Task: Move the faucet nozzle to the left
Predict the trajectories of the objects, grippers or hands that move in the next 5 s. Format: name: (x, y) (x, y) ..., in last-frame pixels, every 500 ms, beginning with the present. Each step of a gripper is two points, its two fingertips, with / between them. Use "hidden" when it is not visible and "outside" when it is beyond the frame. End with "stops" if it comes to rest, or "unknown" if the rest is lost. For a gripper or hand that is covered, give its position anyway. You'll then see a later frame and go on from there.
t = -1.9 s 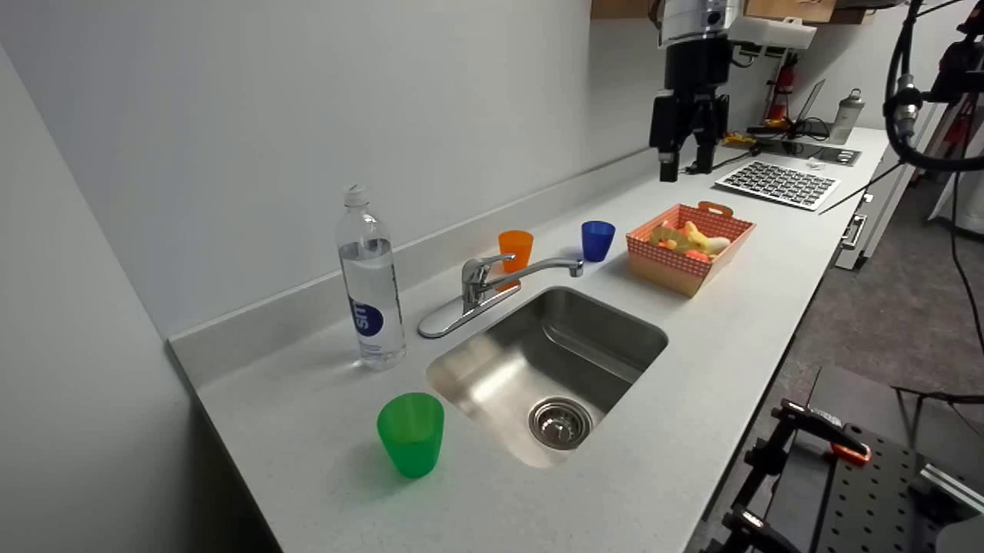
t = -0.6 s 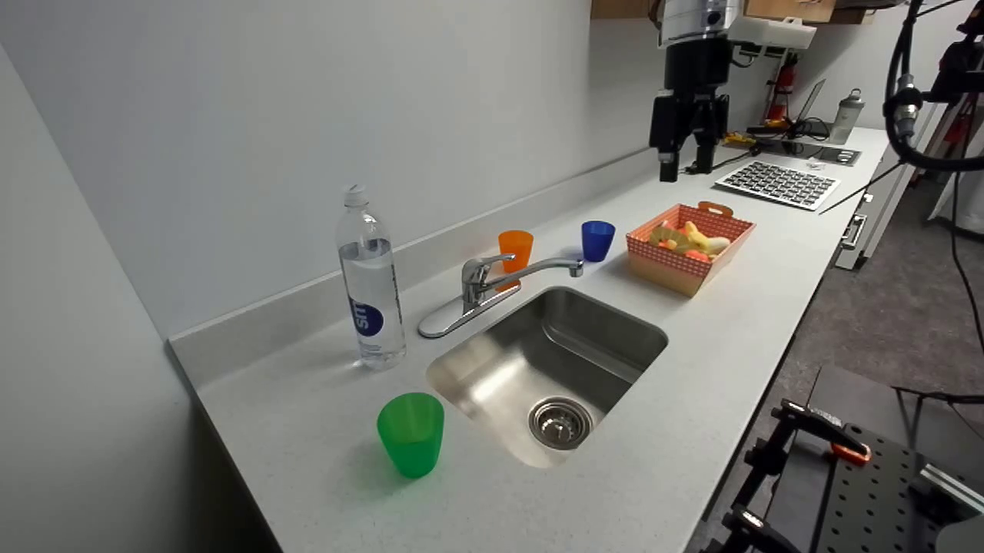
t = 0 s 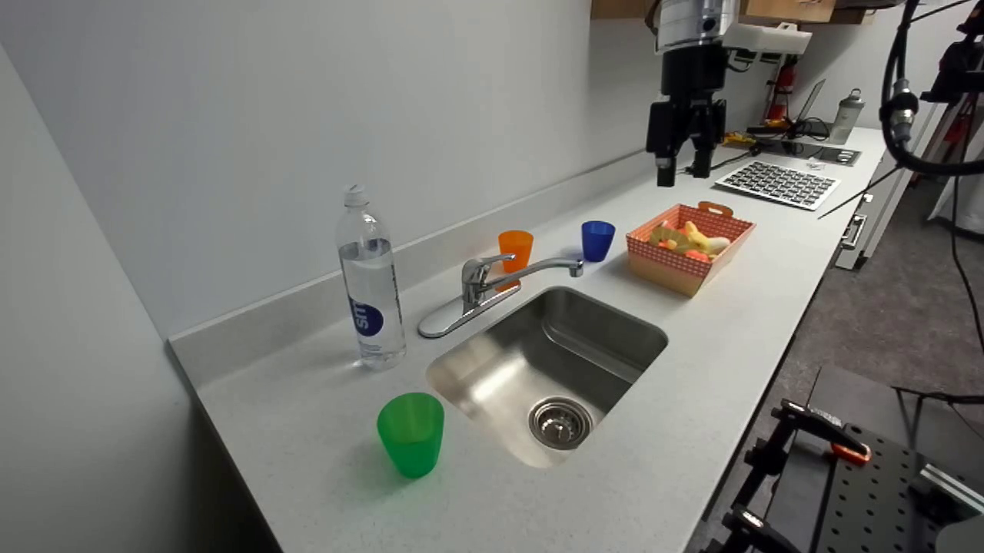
gripper: (701, 176)/(668, 185) (677, 198)/(642, 209) (636, 211)/(602, 224) (610, 220)/(577, 234) (612, 238)/(579, 253) (609, 247)/(584, 259) (588, 263)/(583, 265) (582, 267)/(582, 267) (581, 263)/(578, 264) (592, 233)/(570, 241) (612, 243)/(578, 258)

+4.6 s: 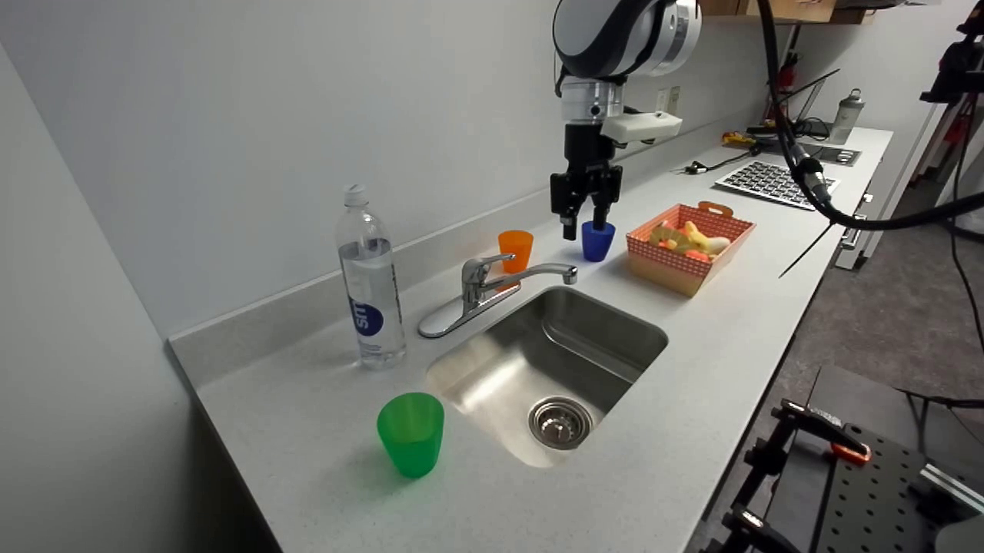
gripper: (598, 229)/(572, 238) (612, 248)/(578, 263) (613, 249)/(578, 263) (613, 249)/(578, 263) (613, 249)/(579, 264) (615, 250)/(578, 264) (615, 250)/(577, 263) (615, 250)/(577, 263) (615, 250)/(577, 263) (614, 246)/(576, 259) (605, 264)/(573, 278)

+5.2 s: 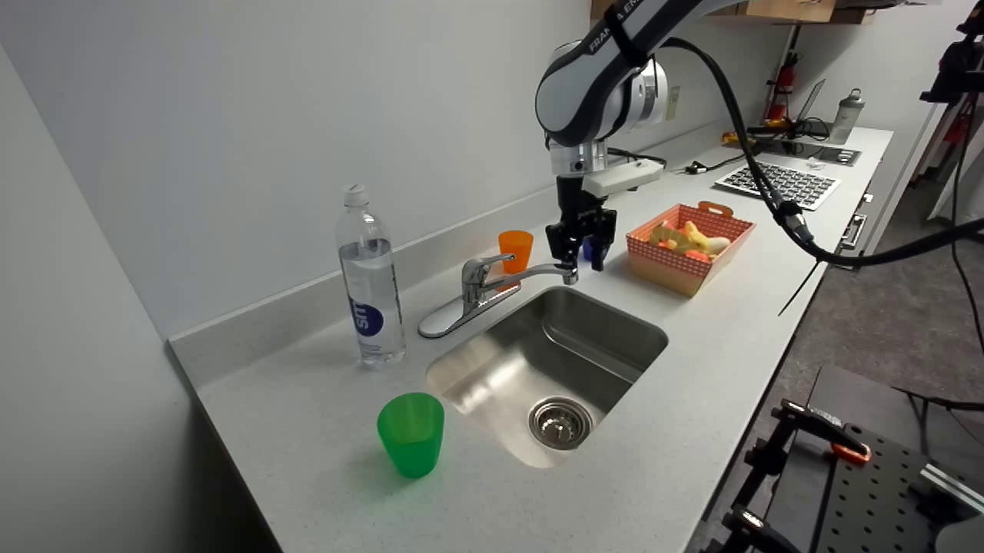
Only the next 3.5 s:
chrome faucet spout: (532, 275) (532, 275) (529, 278) (519, 284) (510, 289) (503, 293) (494, 295) (483, 296)
gripper: (597, 268)/(574, 278) (565, 275)/(562, 276) (554, 283)/(554, 283) (545, 296)/(544, 296) (536, 303)/(536, 303) (527, 306)/(526, 306) (514, 308)/(514, 308) (500, 310)/(500, 310)

